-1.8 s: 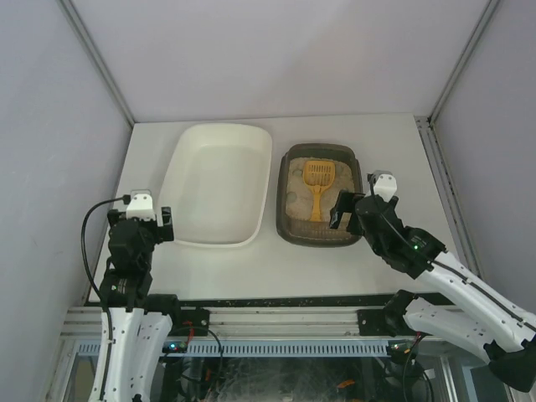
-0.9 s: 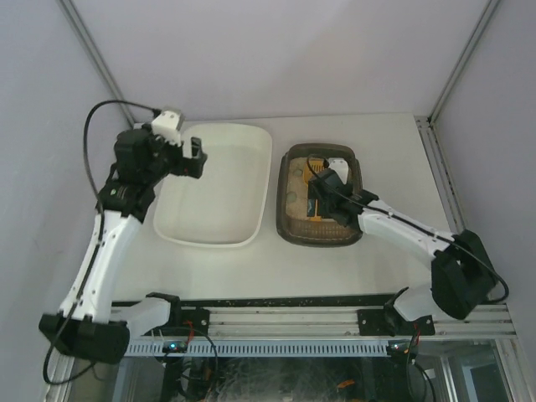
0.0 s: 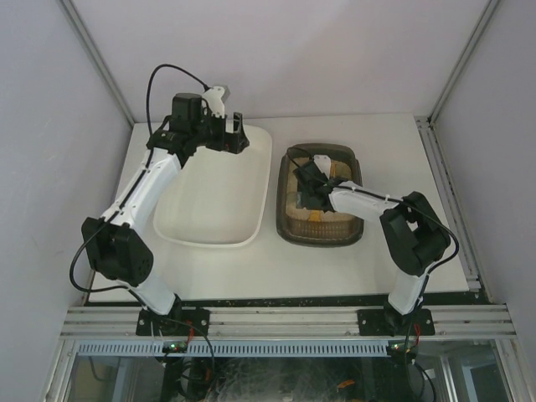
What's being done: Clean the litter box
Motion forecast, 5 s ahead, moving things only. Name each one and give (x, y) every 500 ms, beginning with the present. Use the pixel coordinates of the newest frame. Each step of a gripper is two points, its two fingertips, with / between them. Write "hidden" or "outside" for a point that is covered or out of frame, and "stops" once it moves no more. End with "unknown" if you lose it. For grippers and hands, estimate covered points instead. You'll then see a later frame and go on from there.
yellow litter scoop: (318, 186) (320, 184) (321, 182) (314, 185) (307, 187) (304, 186) (303, 182) (302, 178) (301, 178) (324, 190) (325, 194)
robot's left gripper: (224, 137)/(248, 143) (241, 145)/(262, 145) (263, 160)/(284, 160) (284, 156)/(302, 157) (299, 168)/(305, 168) (296, 178)/(296, 178) (294, 160)/(294, 160) (294, 164)/(294, 164) (292, 164)/(293, 164) (264, 173)/(284, 163) (242, 165)/(266, 155)
robot's right gripper: (305, 203)/(322, 204) (319, 203)/(320, 203) (324, 195)/(326, 196) (316, 207)/(318, 207) (307, 211)/(309, 211) (295, 218)/(323, 218) (296, 216)/(312, 219) (301, 208)/(315, 211) (302, 207)/(305, 208) (322, 216)/(325, 218) (326, 216)/(330, 217)

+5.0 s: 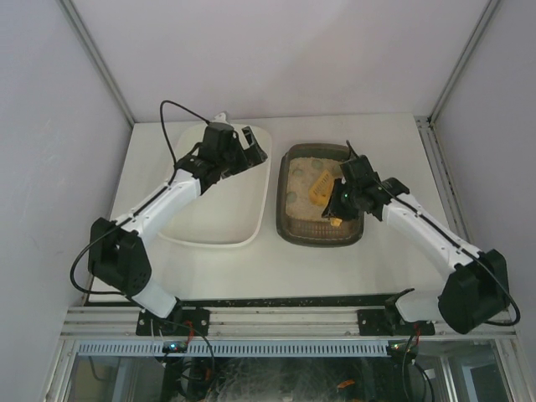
yellow litter scoop: (325, 194) (316, 197) (313, 195) (314, 191) (322, 193) (337, 197) (345, 198) (343, 195) (341, 194) (341, 193) (315, 189)
grey-green litter clump: (291, 197) (291, 197) (295, 194) (300, 189) (311, 190) (326, 190) (334, 189) (334, 190) (332, 190) (332, 188) (307, 187)
robot's left gripper: (241, 166)/(265, 156) (211, 164)/(238, 157) (196, 168)/(223, 158) (198, 173)/(224, 164) (198, 177)/(224, 167) (151, 179)/(182, 175) (156, 218)/(183, 223) (159, 217)/(187, 225) (160, 217)/(188, 225) (162, 217)/(189, 225) (142, 202)/(173, 208)
robot's right gripper: (325, 216)/(329, 217) (316, 221)/(320, 222) (300, 219)/(303, 220) (303, 215)/(306, 217) (318, 214)/(320, 216) (329, 229)/(331, 230) (330, 228)/(331, 230) (331, 223)/(332, 225) (331, 221)/(331, 222) (329, 221)/(330, 223) (324, 221)/(326, 222)

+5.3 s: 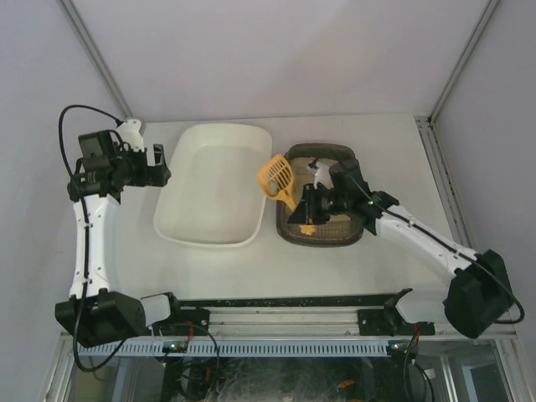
yellow litter scoop: (281, 187) (247, 203) (269, 194) (323, 175) (322, 180) (311, 175) (310, 177) (318, 186) (325, 198) (324, 205) (327, 202)
grey-green litter clump: (273, 187) (228, 207) (182, 223) (177, 217) stops
grey-green litter clump: (301, 171) (301, 171) (301, 171) (301, 171) (301, 171) (299, 171) (300, 174) (308, 183) (315, 194) (313, 200) (316, 196)
robot's left gripper: (140, 171)/(169, 173) (140, 162)/(168, 161) (146, 152)/(174, 142) (236, 150)/(259, 140) (237, 154)/(259, 141) (211, 159)/(234, 148) (209, 163)/(233, 153) (198, 165)/(223, 160) (187, 185)/(214, 183) (184, 190)/(212, 188) (187, 191)/(214, 190)
robot's right gripper: (288, 223)/(290, 223) (264, 231)/(267, 228) (285, 221)/(289, 218) (327, 220)/(331, 220) (320, 211)/(324, 211) (302, 203)/(306, 204) (305, 209)/(308, 210) (315, 212)/(318, 213) (317, 226)/(319, 227) (314, 235)/(315, 237) (317, 234)/(319, 236)

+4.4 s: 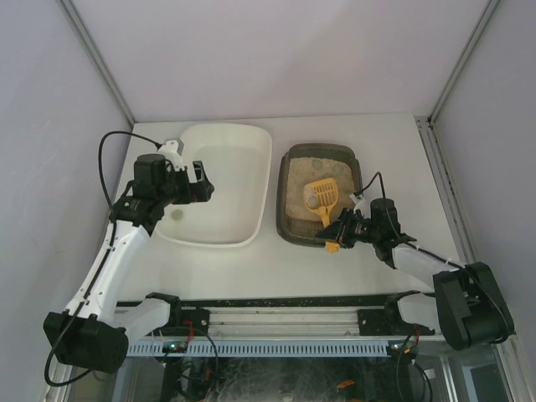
yellow litter scoop: (323, 205) (326, 202) (330, 199) (324, 194) (293, 194) (250, 201) (232, 219) (278, 200) (332, 175) (329, 181) (327, 179)
grey-green litter clump: (312, 201) (315, 196) (318, 192) (319, 191) (289, 195) (246, 200) hidden hidden (214, 233) stops
robot's left gripper: (184, 189)/(212, 187) (187, 191)/(214, 190) (188, 192)/(215, 191) (187, 192)/(214, 192) (155, 191)/(184, 189) (127, 208)/(156, 200) (133, 211)/(163, 205) (160, 176)/(187, 175) (249, 145)/(269, 145) (252, 154)/(275, 147) (223, 149)/(247, 141)
robot's right gripper: (314, 236)/(316, 237) (319, 234)/(320, 236) (315, 232)/(317, 234) (319, 228)/(320, 229) (293, 215)/(296, 216) (256, 237)/(260, 236) (254, 250)/(257, 247) (282, 229)/(286, 226) (327, 211)/(331, 210) (327, 215)/(331, 214) (326, 209)/(330, 209)

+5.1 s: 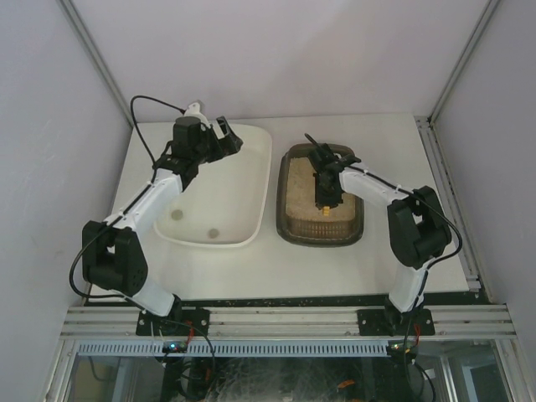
yellow litter scoop: (325, 178) (320, 177) (316, 178) (320, 184) (326, 190) (332, 193) (329, 197) (321, 196) (298, 178) (264, 177) (244, 191)
grey-green litter clump: hidden hidden (307, 171) (312, 175) (318, 179) (323, 182) (320, 187) (311, 186) (287, 171) hidden hidden
tiny grey-green clump fragment: hidden hidden hidden hidden (320, 186) (324, 188) (321, 193) (313, 193) (290, 177) hidden hidden
robot's left gripper: (217, 150)/(241, 141) (203, 154)/(227, 145) (198, 159)/(222, 151) (197, 161)/(220, 152) (185, 159)/(211, 154) (187, 168)/(214, 170) (196, 173)/(221, 180) (201, 180)/(224, 188) (177, 169)/(201, 171) (149, 172)/(173, 166) (140, 171)/(166, 165)
robot's right gripper: (323, 208)/(327, 208) (305, 206)/(309, 207) (302, 208)/(305, 209) (311, 208)/(314, 209) (310, 224)/(312, 225) (317, 224)/(318, 225) (318, 226)/(319, 228) (312, 224)/(313, 225) (294, 220)/(295, 221) (249, 214)/(253, 213) (258, 223)/(261, 221)

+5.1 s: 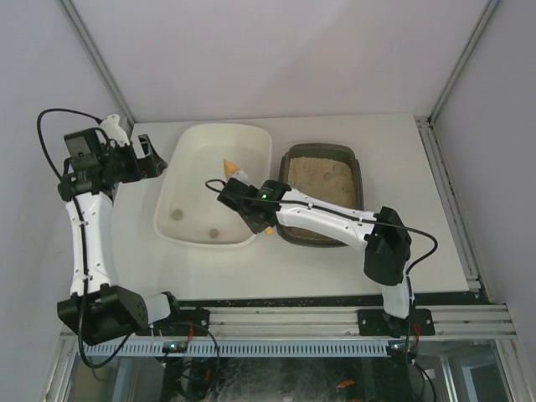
yellow litter scoop: (243, 191) (246, 201) (257, 204) (279, 196) (333, 180) (327, 178) (335, 176) (335, 175) (329, 175) stops
robot's left gripper: (137, 169)/(165, 164) (136, 170)/(164, 165) (130, 183)/(158, 173) (125, 185)/(155, 175) (193, 154)/(218, 148) (200, 159)/(222, 146) (194, 171)/(217, 158) (193, 171)/(215, 159) (194, 175)/(216, 163) stops
robot's right gripper: (260, 224)/(264, 222) (267, 229)/(271, 226) (272, 236)/(275, 232) (286, 228)/(289, 225) (338, 216)/(342, 215) (336, 210)/(340, 208) (349, 207)/(352, 206) (346, 207)/(350, 206) (331, 209)/(334, 208) (323, 209)/(327, 208) (311, 211)/(315, 211)

